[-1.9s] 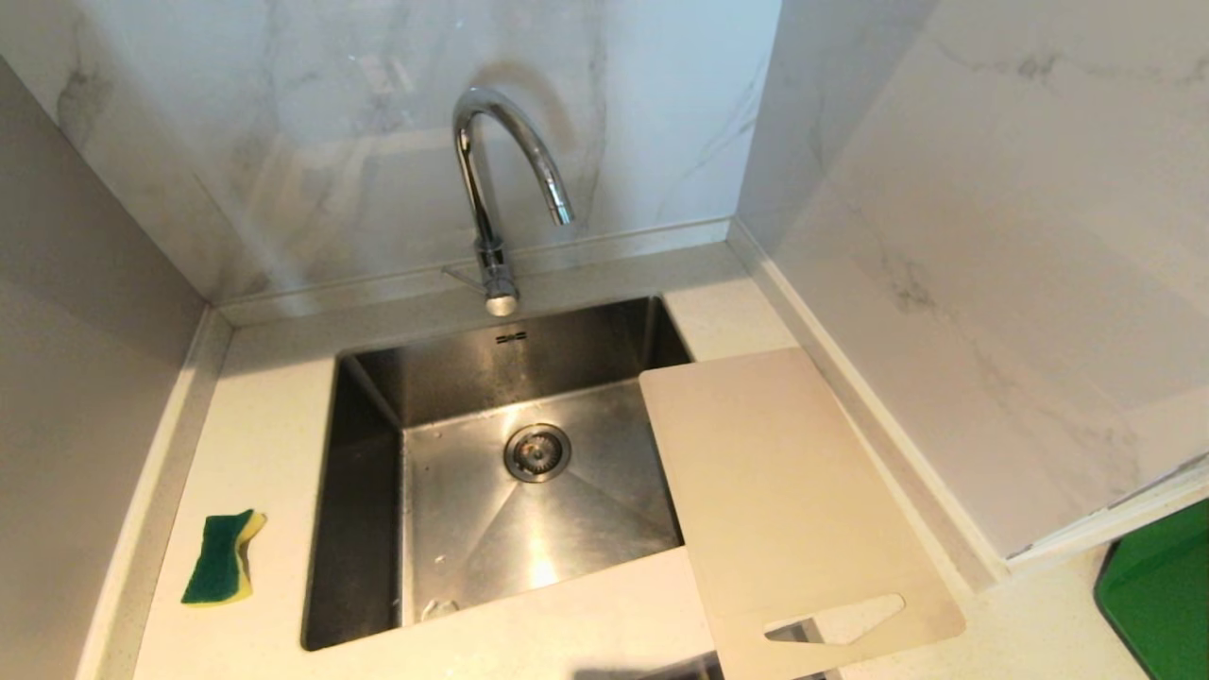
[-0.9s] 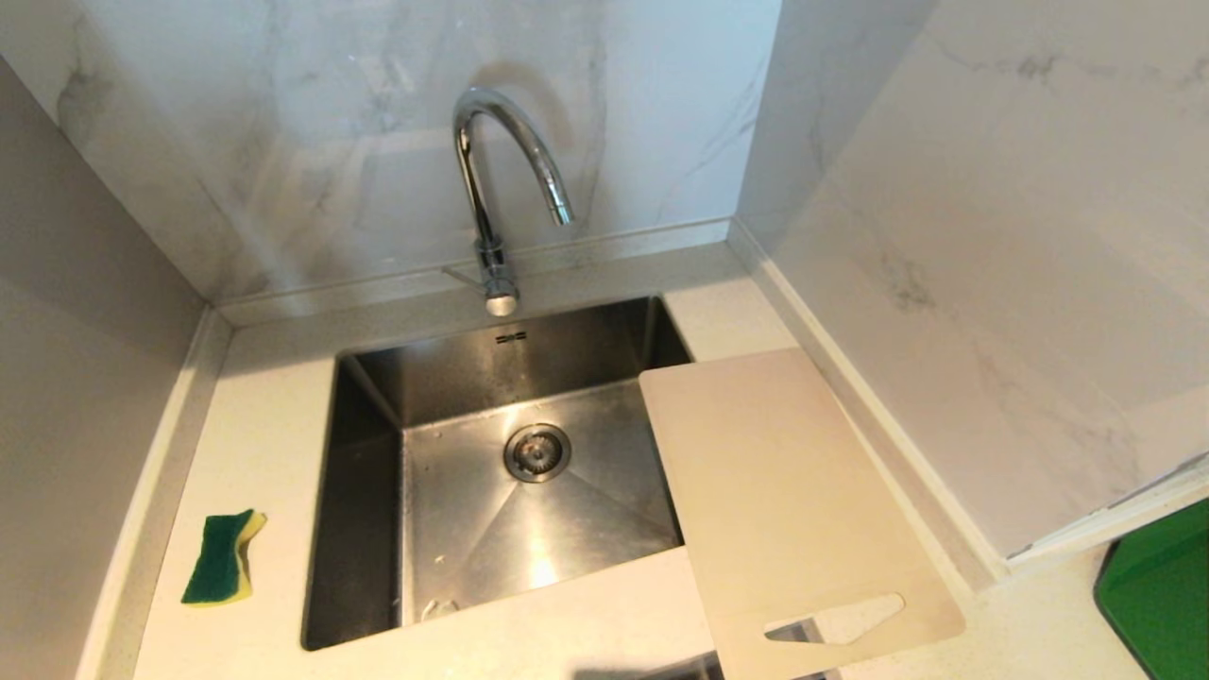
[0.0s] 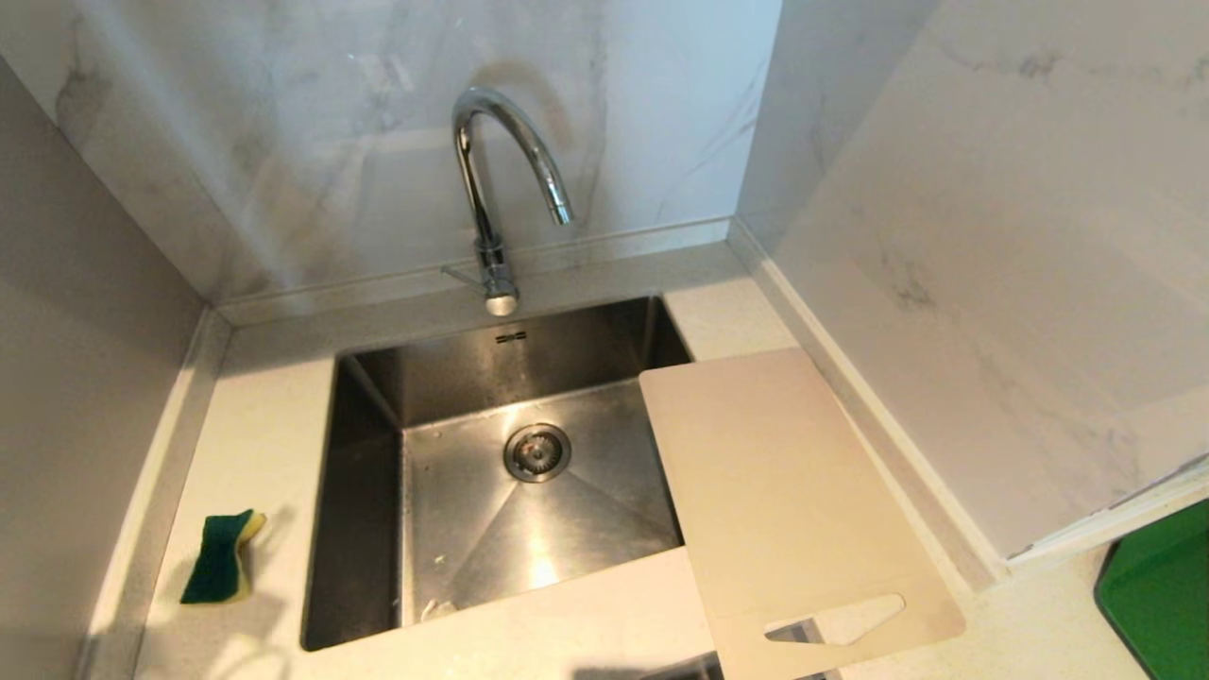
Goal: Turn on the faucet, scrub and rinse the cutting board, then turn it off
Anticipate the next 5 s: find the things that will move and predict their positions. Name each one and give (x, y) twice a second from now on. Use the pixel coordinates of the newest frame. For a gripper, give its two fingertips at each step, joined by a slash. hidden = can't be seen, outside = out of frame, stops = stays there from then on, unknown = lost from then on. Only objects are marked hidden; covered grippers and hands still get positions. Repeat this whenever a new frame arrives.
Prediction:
robot's left gripper: outside outside (230, 202)/(232, 202) (364, 232)/(366, 233) (428, 251)/(429, 251) (449, 280)/(451, 280) (452, 277)/(453, 277) (456, 280)/(457, 280) (436, 289)/(477, 278) (415, 289)/(479, 263) (411, 299)/(475, 256)

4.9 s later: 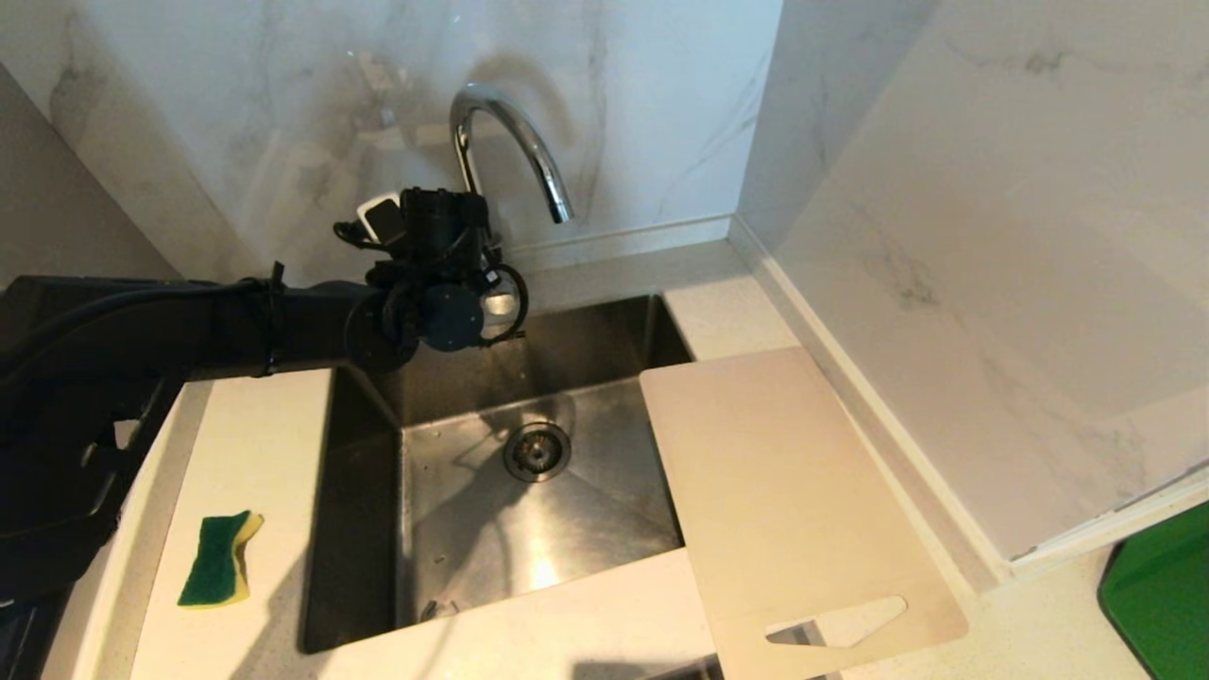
robot's left gripper: (412, 296)/(476, 254) (407, 313)/(471, 267) (395, 300)/(461, 256) (399, 318)/(463, 278) (402, 331)/(465, 292) (399, 346)/(465, 310) (405, 355)/(472, 320) (407, 327)/(473, 286) (394, 300)/(467, 257) (367, 313)/(445, 272) (330, 355)/(416, 338)

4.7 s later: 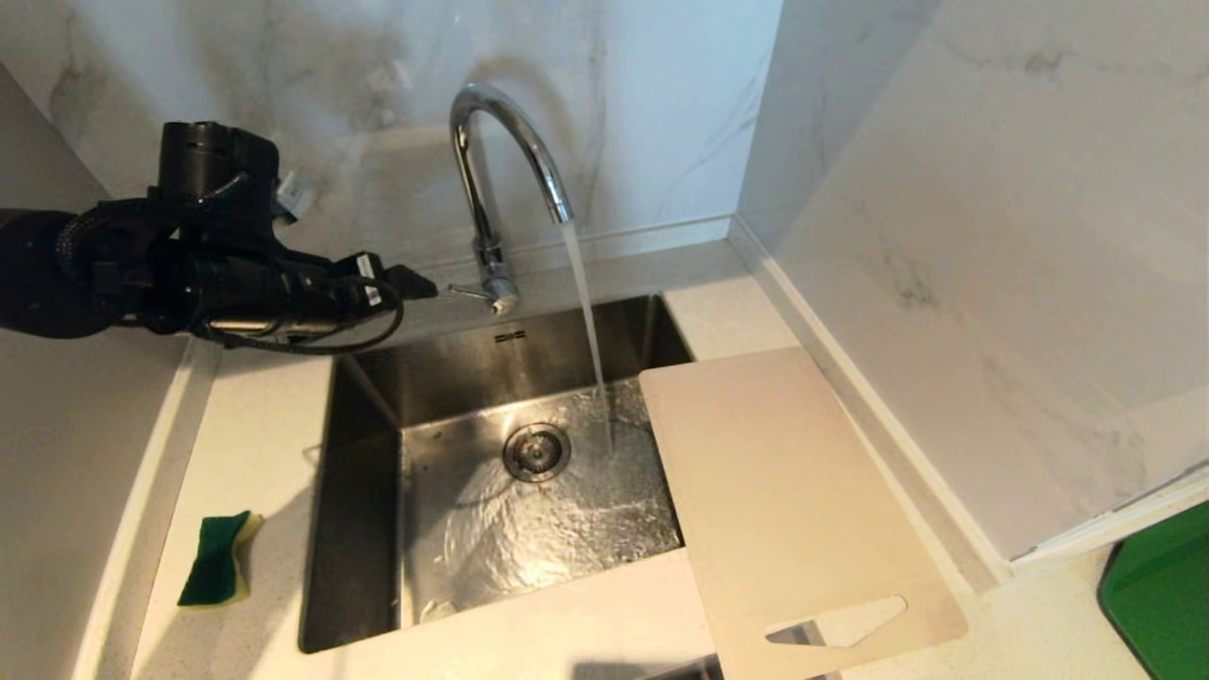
robot's left gripper: (346, 323)/(429, 292) (321, 396)/(406, 397) (314, 445)/(346, 447) (268, 486)/(270, 486) (221, 525)/(226, 524) (161, 548)/(232, 542) (152, 544)/(247, 530) (174, 537)/(272, 515) (180, 552)/(278, 526) (180, 566)/(265, 543) (218, 567)/(233, 561)

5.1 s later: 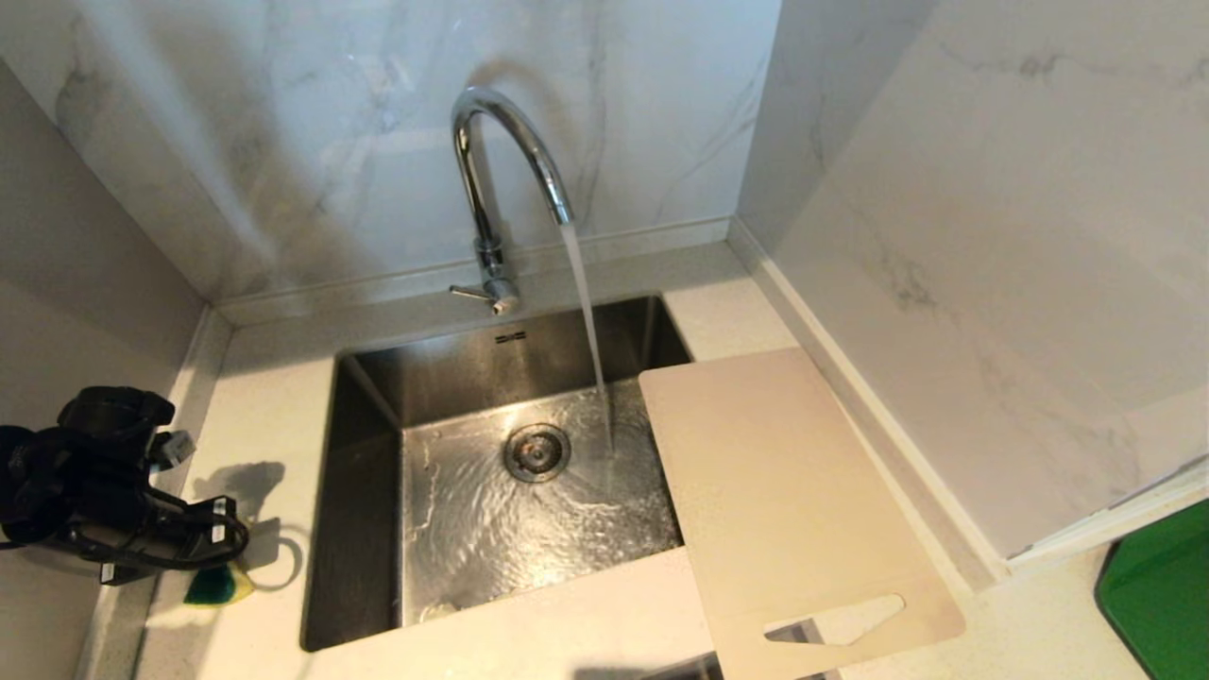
green and yellow sponge: (223, 559) (203, 531) (183, 504) (117, 504) hidden hidden hidden hidden hidden hidden hidden
robot's left gripper: (225, 565)/(229, 563) (248, 541)/(250, 540) (236, 491)/(239, 490) (131, 483)/(134, 483) outside outside outside outside outside stops

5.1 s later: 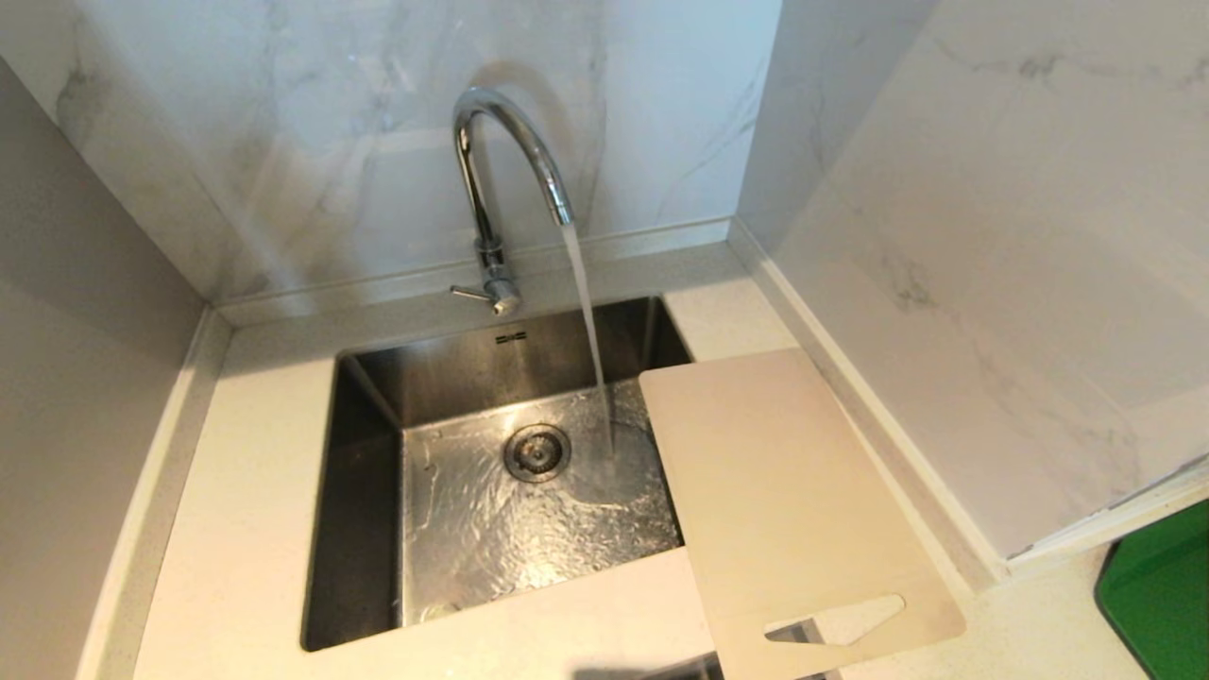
robot's right gripper: outside outside outside outside outside outside outside outside outside outside (1123, 437)/(1124, 436)

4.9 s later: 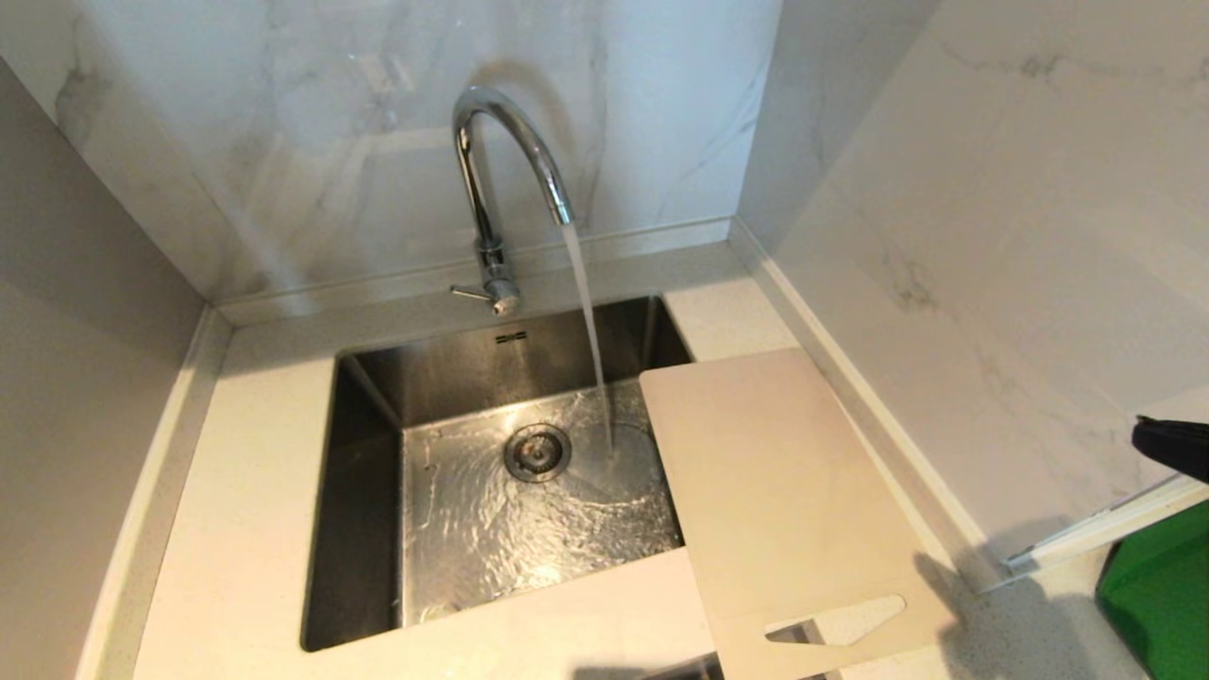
robot's right gripper: (1144, 440)/(1146, 439) (1005, 465)/(1006, 463) (975, 524)/(976, 523) (906, 547)/(907, 545) (864, 619)/(881, 557) outside/(884, 596) outside/(869, 610) outside/(859, 632) outside/(837, 639) outside/(829, 660) outside/(827, 665)

